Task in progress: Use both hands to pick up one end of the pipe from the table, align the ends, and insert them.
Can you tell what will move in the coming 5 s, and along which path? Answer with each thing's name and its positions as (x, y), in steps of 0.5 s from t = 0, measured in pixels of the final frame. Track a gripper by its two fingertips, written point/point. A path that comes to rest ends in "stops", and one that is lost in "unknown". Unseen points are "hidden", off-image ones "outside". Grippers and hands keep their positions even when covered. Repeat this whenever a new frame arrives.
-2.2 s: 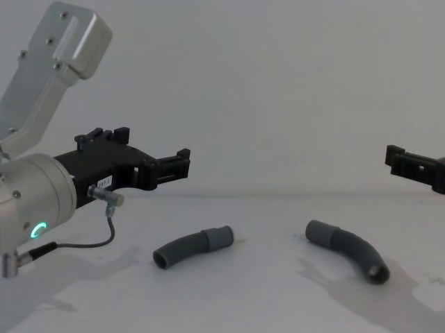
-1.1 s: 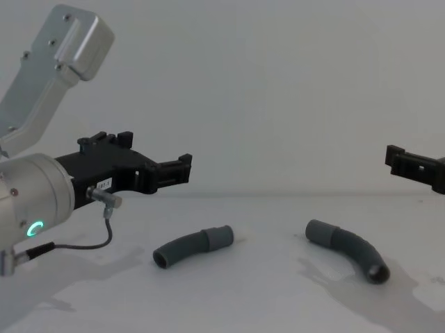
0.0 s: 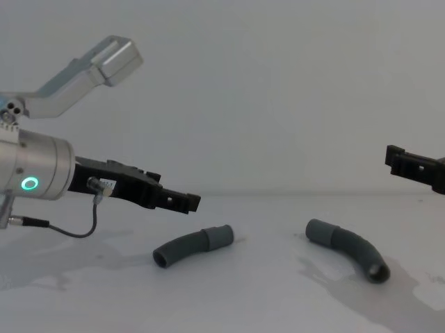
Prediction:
robot's left gripper: (160, 179)/(197, 202) (171, 193)/(204, 216) (179, 203)/(211, 225) (193, 208)/(225, 230) (198, 215)/(230, 236) (204, 222)/(236, 242) (203, 230)/(235, 251) (210, 237)/(229, 249) (212, 239)/(224, 247) stops
robot's right gripper: (389, 154)/outside (389, 153)/outside (389, 153)/outside (389, 153)/outside (389, 154)/outside (389, 153)/outside (389, 154)/outside (389, 153)/outside (389, 153)/outside (384, 157)/outside (365, 173)/(418, 158)

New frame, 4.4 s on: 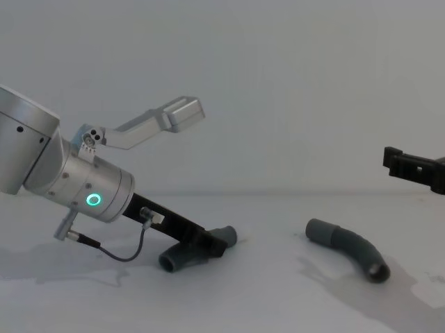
robot's right gripper: (387, 155)/outside (369, 170)/(423, 155) (352, 180)/(401, 166) (342, 198)/(388, 181) (340, 219)/(384, 200) (332, 234)/(376, 215) (328, 245)/(373, 229) (328, 254)/(374, 240) (330, 260)/(376, 246) (336, 260)/(371, 249) (339, 260)/(368, 251)

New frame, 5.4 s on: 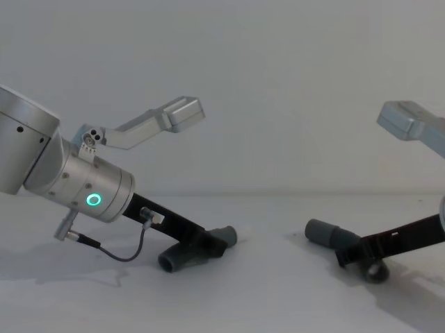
gray hose with white connector: (203, 246) (203, 246) (203, 246) (203, 246) (202, 244) (201, 226) (200, 218) (201, 216) (200, 219) (202, 222) (204, 223)
gray hose with socket end: (349, 246) (349, 246) (348, 248) (349, 249) (349, 249) (352, 230) (352, 227) (350, 228) (345, 230) (342, 232) (340, 234)
robot's left gripper: (212, 240)/(224, 247) (212, 240)/(224, 247) (212, 240)/(224, 247) (212, 240)/(224, 247) (211, 237)/(223, 245) (211, 220)/(223, 229) (213, 210)/(222, 220) (216, 210)/(222, 222) (218, 214)/(221, 227) (220, 215)/(222, 228) (223, 218)/(225, 231)
robot's right gripper: (340, 260)/(366, 252) (343, 260)/(364, 253) (345, 259)/(362, 254) (347, 259)/(361, 254) (347, 258)/(361, 253) (349, 239)/(363, 232) (349, 232)/(362, 224) (347, 241)/(356, 230) (342, 242)/(350, 230) (339, 240)/(346, 228) (338, 244)/(345, 231)

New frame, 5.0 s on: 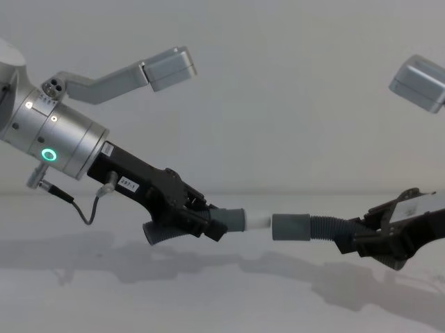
gray hose with socket end: (340, 234) (341, 232) (340, 228) (341, 227) (341, 227) (338, 226) (335, 226) stops
robot's right gripper: (338, 244)/(345, 231) (338, 242)/(346, 229) (338, 237)/(345, 225) (338, 235)/(345, 223) (338, 236)/(345, 224) (335, 236)/(342, 224) (331, 236)/(338, 225) (328, 237)/(335, 225) (330, 238)/(337, 227) stops

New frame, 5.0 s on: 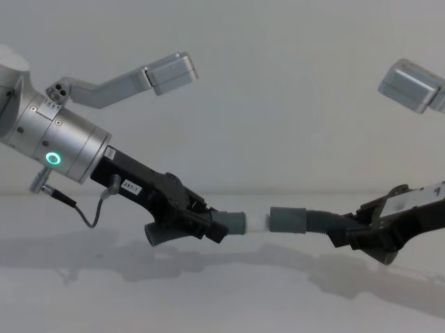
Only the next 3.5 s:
gray hose with white connector: (206, 225) (209, 223) (215, 219) (213, 219) (209, 219) (209, 217) (209, 217) (213, 217)
gray hose with socket end: (335, 228) (337, 230) (345, 230) (345, 228) (343, 229) (339, 231) (337, 230) (336, 228)
robot's left gripper: (223, 221)/(226, 233) (227, 218)/(230, 230) (233, 214)/(235, 226) (231, 215)/(234, 227) (227, 214)/(229, 226) (226, 213)/(229, 225) (227, 213)/(230, 225) (231, 214)/(234, 226)
robot's right gripper: (332, 238)/(339, 226) (332, 239)/(338, 227) (332, 240)/(339, 228) (333, 240)/(339, 228) (331, 241)/(337, 229) (328, 243)/(334, 231) (325, 242)/(331, 230) (323, 239)/(329, 227)

